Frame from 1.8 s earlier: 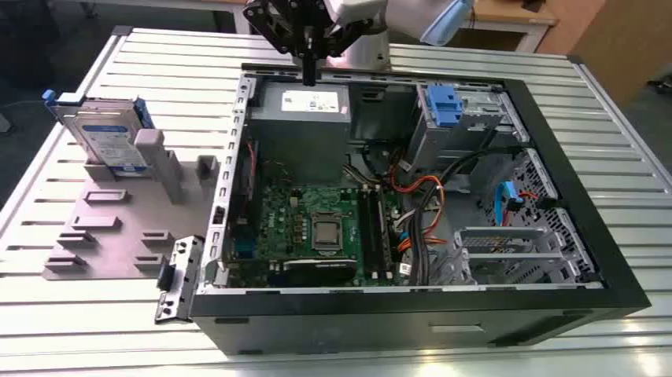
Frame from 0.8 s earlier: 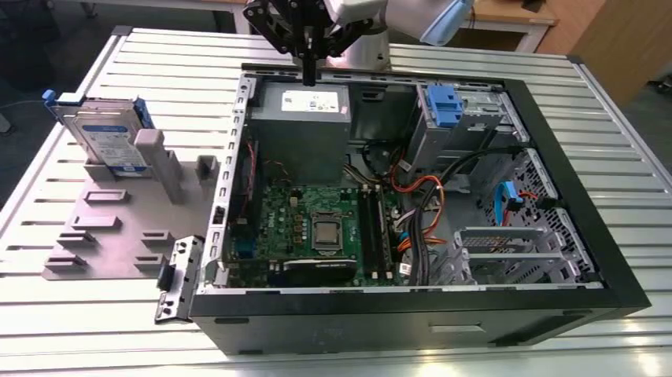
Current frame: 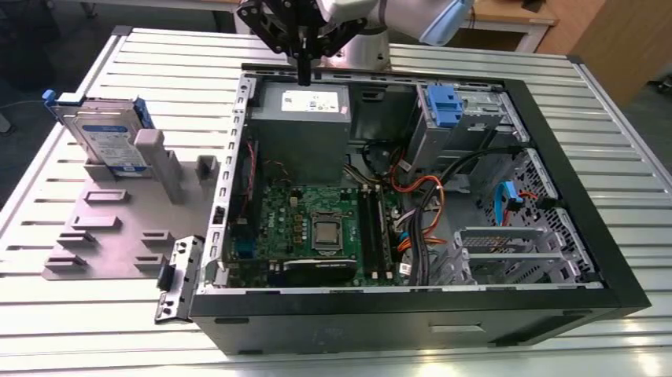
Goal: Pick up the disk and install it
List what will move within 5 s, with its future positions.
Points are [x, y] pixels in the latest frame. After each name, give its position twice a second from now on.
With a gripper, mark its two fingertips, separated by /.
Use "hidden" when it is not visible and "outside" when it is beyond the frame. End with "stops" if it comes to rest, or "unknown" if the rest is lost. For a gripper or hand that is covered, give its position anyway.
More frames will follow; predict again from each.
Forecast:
gripper: [311, 85]/[310, 85] [304, 85]/[303, 85] [296, 85]/[295, 85] [287, 85]/[286, 85] [276, 86]/[276, 86] [265, 86]/[265, 86] [254, 87]/[253, 87] [240, 87]/[240, 87] [224, 88]/[223, 88] [207, 89]/[206, 89] [189, 89]/[189, 89]

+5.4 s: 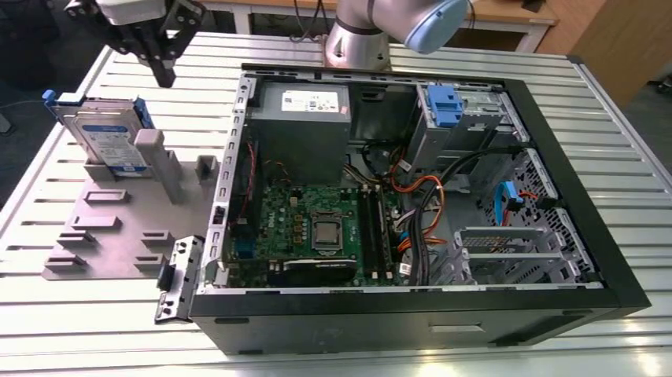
gripper: [177, 90]/[177, 90] [163, 90]/[163, 90] [152, 91]/[152, 91] [145, 90]/[144, 90] [137, 90]/[136, 90] [128, 93]/[128, 93] [127, 93]/[126, 93] [125, 94]/[125, 94] [125, 94]/[125, 94] [122, 94]/[121, 94] [117, 96]/[117, 96]

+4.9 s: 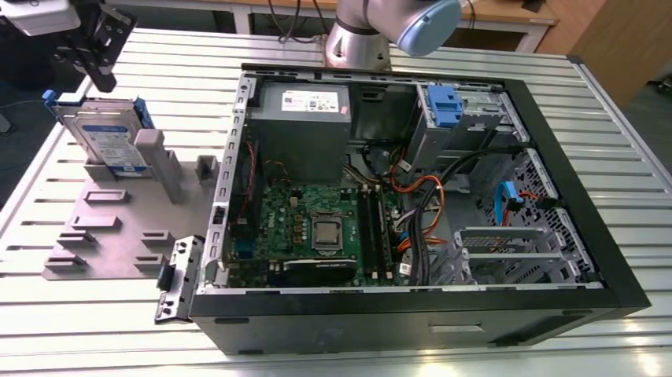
gripper: [118, 96]/[117, 96] [114, 98]/[114, 98] [110, 101]/[109, 101] [108, 103]/[108, 103] [105, 106]/[105, 106] stops

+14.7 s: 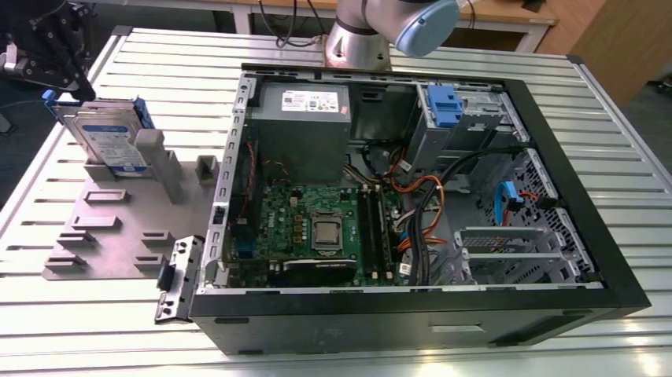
gripper: [94, 106]/[94, 106] [96, 106]/[95, 106] [98, 105]/[98, 106] [100, 105]/[100, 105] [101, 106]/[101, 107] [101, 106]/[101, 107] [101, 106]/[101, 106] [101, 106]/[101, 106] [102, 104]/[100, 108] [105, 98]/[96, 113] [107, 92]/[93, 117]

